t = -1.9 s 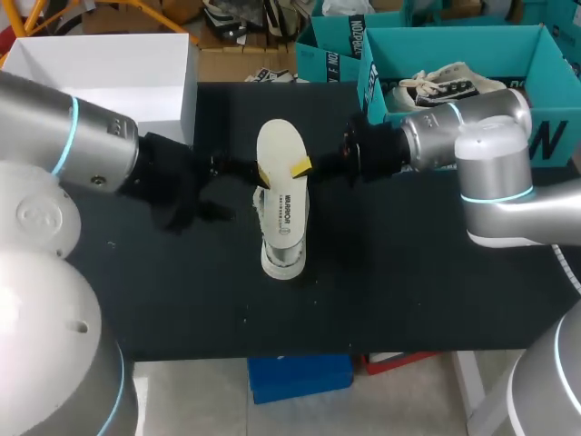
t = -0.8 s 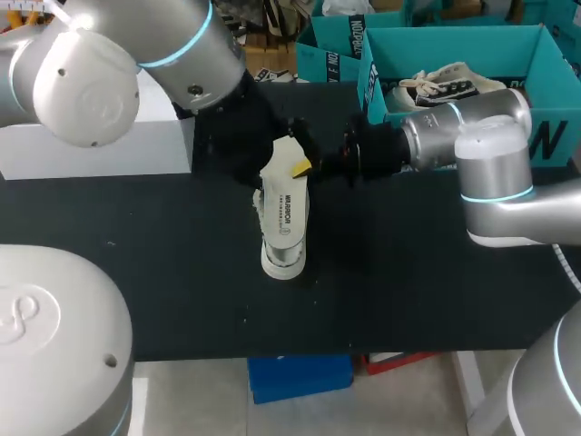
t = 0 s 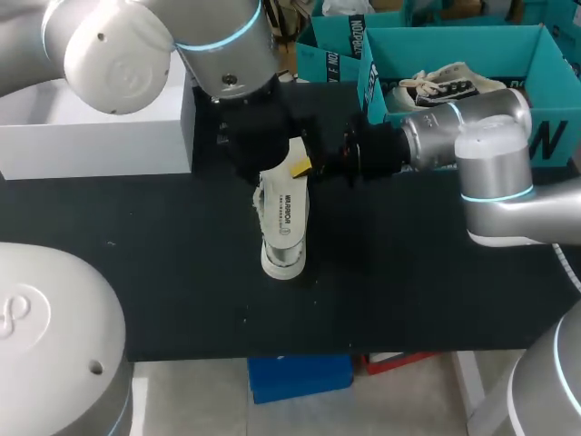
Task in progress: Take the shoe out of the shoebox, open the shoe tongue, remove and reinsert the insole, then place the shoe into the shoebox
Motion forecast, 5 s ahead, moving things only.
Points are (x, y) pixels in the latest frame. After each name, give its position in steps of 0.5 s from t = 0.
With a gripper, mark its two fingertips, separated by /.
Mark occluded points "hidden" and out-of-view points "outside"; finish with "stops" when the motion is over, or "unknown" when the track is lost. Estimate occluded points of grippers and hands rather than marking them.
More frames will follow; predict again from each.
robot's left gripper: (317, 171)/(263, 182) (318, 174)/(264, 181) (318, 155)/(265, 161) (306, 128)/(256, 133) (303, 111)/(254, 116) (303, 103)/(255, 107) (310, 126)/(261, 129) (312, 147)/(260, 150) (316, 168)/(263, 170) (316, 189)/(262, 192) (323, 194)/(268, 200)

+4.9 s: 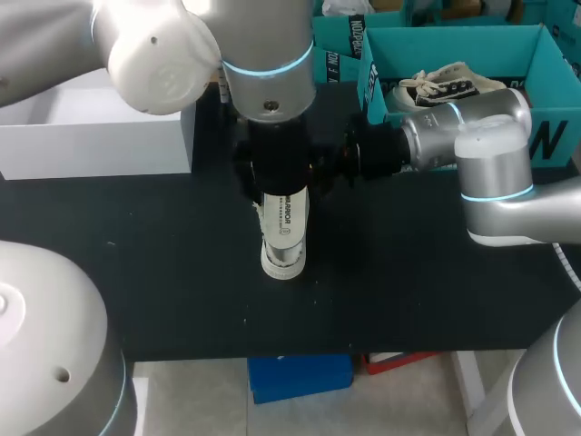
white insole: (282, 184) (282, 184) (282, 184) (282, 184) (282, 184) (282, 184) (282, 184) (282, 184) (282, 186) (282, 194) (280, 207)
robot's left gripper: (321, 198)/(266, 202) (301, 179)/(251, 191) (265, 170)/(226, 192) (246, 167)/(228, 201) (240, 167)/(235, 204) (257, 167)/(253, 203) (269, 159)/(266, 186) (277, 161)/(275, 178) (282, 167)/(281, 177) (281, 175)/(281, 177) (277, 198)/(277, 200)
robot's right gripper: (290, 175)/(290, 176) (290, 175)/(290, 176) (290, 175)/(290, 176) (290, 175)/(290, 176) (290, 175)/(290, 176) (290, 175)/(290, 176) (290, 175)/(290, 176) (290, 175)/(290, 176) (290, 175)/(290, 176) (291, 170)/(292, 174) (317, 169)/(325, 194)

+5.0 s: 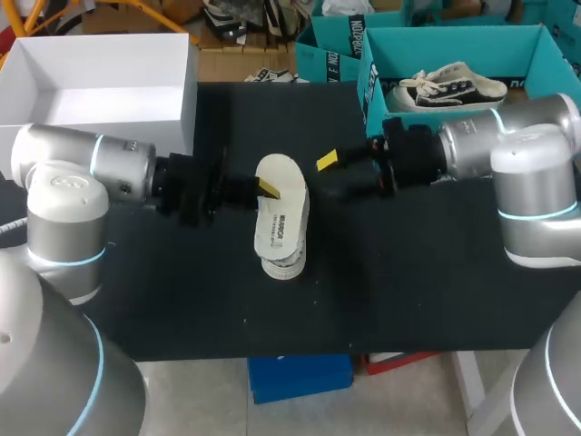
white insole: (280, 207) (263, 239) (256, 264) (255, 262) (260, 256) (269, 249) (273, 244) (277, 237) (279, 237) (279, 239) (282, 233)
robot's left gripper: (277, 198)/(277, 200) (265, 229)/(264, 231) (260, 254)/(258, 256) (257, 253)/(256, 256) (264, 247)/(262, 249) (270, 242)/(268, 244) (275, 240)/(274, 241) (277, 231)/(275, 233) (286, 222)/(278, 230) (282, 226)/(268, 239) (275, 242)/(272, 244)
robot's right gripper: (317, 169)/(325, 194) (345, 184)/(360, 215) (365, 200)/(386, 232) (376, 208)/(399, 240) stops

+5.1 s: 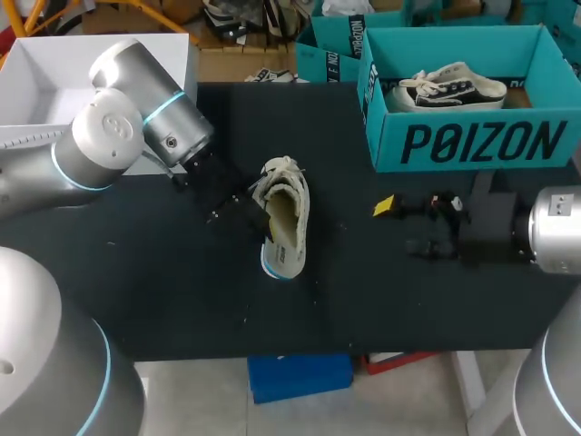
white insole: (282, 232) (283, 228) (283, 225) (283, 223) (284, 222) stops
robot's left gripper: (274, 242)/(273, 242) (276, 234)/(275, 235) (278, 225)/(277, 226) (286, 219)/(272, 231) (281, 239)/(270, 247) (277, 240)/(275, 241) (279, 232)/(278, 233) (281, 225)/(278, 228) (290, 208)/(267, 226) (263, 227)/(262, 227) (268, 237)/(268, 237)

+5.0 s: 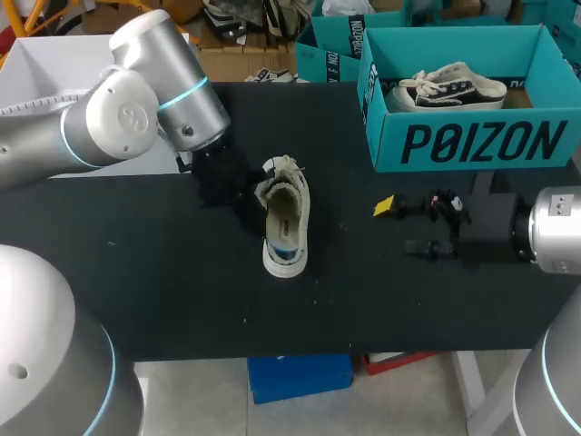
robot's left gripper: (268, 237)/(268, 237) (275, 239)/(275, 239) (273, 232)/(273, 232) (286, 241)/(286, 241) (286, 253)/(286, 253) (289, 238)/(289, 238) (283, 212)/(263, 215) (268, 186)/(227, 210) (236, 169)/(200, 202) (234, 170)/(199, 204) (237, 166)/(203, 202)

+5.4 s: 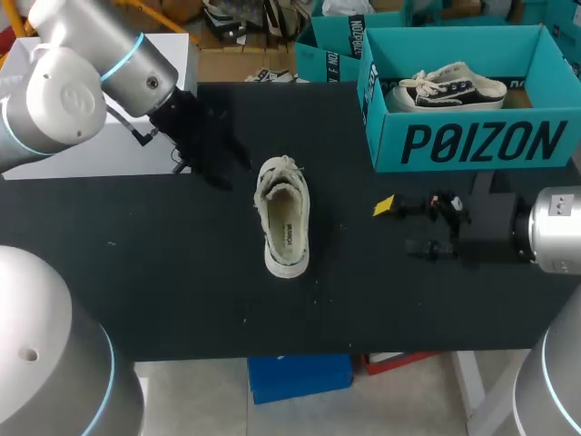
robot's left gripper: (251, 171)/(236, 189) (267, 175)/(267, 175) (273, 193)/(273, 193) (269, 189)/(268, 190) (269, 180)/(269, 180) (284, 183)/(284, 183) (263, 171)/(259, 174) (231, 149)/(211, 173) (206, 147)/(183, 182) (216, 157)/(188, 193) (248, 169)/(208, 194)

